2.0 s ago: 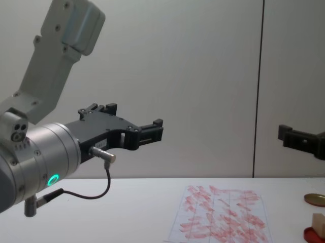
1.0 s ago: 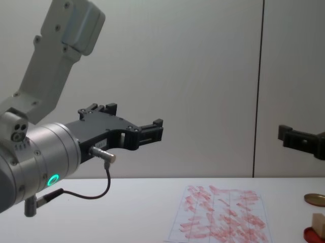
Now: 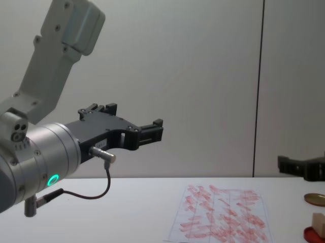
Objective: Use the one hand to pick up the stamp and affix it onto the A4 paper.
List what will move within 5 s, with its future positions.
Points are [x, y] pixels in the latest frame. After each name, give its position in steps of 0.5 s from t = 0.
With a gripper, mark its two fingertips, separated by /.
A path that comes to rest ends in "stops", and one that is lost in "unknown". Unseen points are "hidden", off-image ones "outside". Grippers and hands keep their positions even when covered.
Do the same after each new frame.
wooden stamp: [320, 225] [320, 225] [320, 225] [320, 225] [320, 225] [320, 225] [322, 226] [316, 214] [305, 194] [294, 174] [267, 189]
right gripper: [281, 162]/[324, 157] [301, 182]/[324, 180] [313, 193]/[324, 192] [314, 202]/[324, 202] [313, 210]/[324, 210] [310, 218]/[324, 218] [315, 223]/[324, 222] [311, 213]/[319, 212] [299, 193]/[309, 192] [288, 174]/[300, 172] [262, 189]/[273, 187]

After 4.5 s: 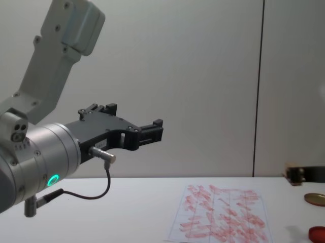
wooden stamp: [294, 174] [267, 189] [241, 204] [238, 215] [236, 226] [235, 231] [236, 234] [238, 232] [246, 201] [269, 170] [308, 180]
right gripper: [288, 174]/[300, 172] [262, 189]/[273, 187] [235, 204]/[247, 201] [233, 214]/[245, 212] [230, 225]/[243, 223] [229, 231]/[241, 229] [230, 234]/[242, 232] [232, 232]/[244, 229] [241, 200]/[253, 198] [264, 170]/[274, 168] [304, 179]/[311, 178]

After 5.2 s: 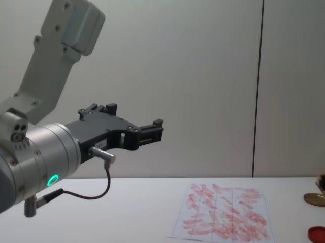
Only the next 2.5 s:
wooden stamp: [323, 184] [323, 205] [324, 226] stops
right gripper: [319, 183]/[324, 182] [319, 202]/[324, 202] [318, 221]/[324, 221] [315, 203]/[324, 202] [311, 184]/[324, 183] [309, 173]/[324, 172]

